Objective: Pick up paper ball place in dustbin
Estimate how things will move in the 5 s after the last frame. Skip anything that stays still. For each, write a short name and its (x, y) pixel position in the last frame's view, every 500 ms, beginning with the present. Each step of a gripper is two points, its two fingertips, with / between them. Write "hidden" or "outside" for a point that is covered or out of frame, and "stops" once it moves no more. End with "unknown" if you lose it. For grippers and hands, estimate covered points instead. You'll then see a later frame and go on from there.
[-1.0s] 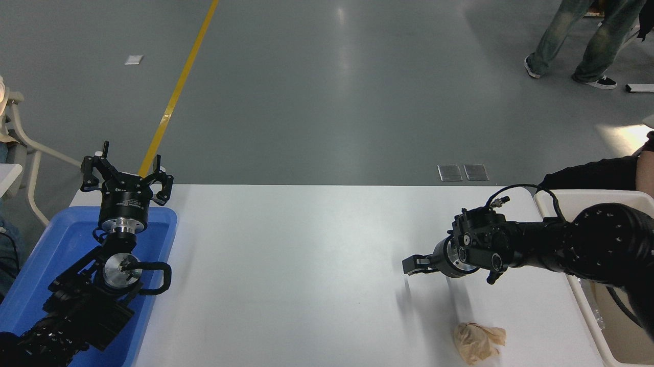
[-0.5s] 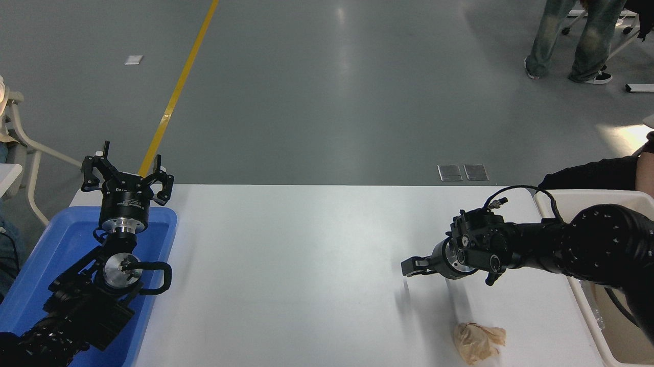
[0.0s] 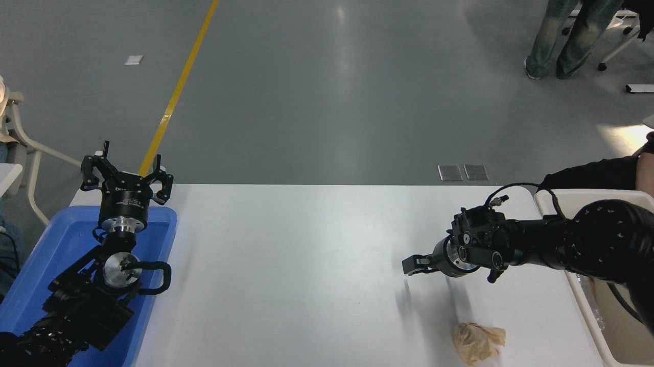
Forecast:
crumpled brown paper ball: (478, 342) (478, 342) (478, 342) (478, 342) (478, 342) (478, 342) (478, 344) (478, 347) (504, 319) (535, 237) (574, 209)
robot's right gripper: (413, 271)/(450, 269) (451, 231)/(494, 228) (512, 226)/(569, 224) (528, 265)/(587, 263) (483, 308)/(530, 308) (465, 333)/(509, 335) (467, 333)/(497, 334) (477, 342)/(477, 342) (502, 312)/(502, 312) (532, 230)/(532, 230) (556, 206)/(556, 206)

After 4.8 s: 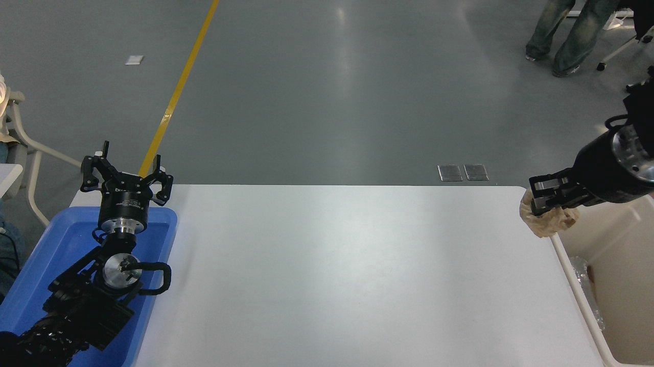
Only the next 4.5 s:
crumpled brown paper ball: (548, 213) (611, 203) (627, 215) (639, 234) (632, 278) (625, 286) (602, 282) (583, 279) stops
robot's right gripper: (543, 209)/(543, 209) (599, 198)/(599, 198) outside (639, 231)/(639, 231) (632, 276)/(632, 276) (625, 285)/(625, 285) (598, 271)/(640, 298) (584, 241)/(629, 264) (491, 202)/(541, 213) (482, 223)/(543, 231)

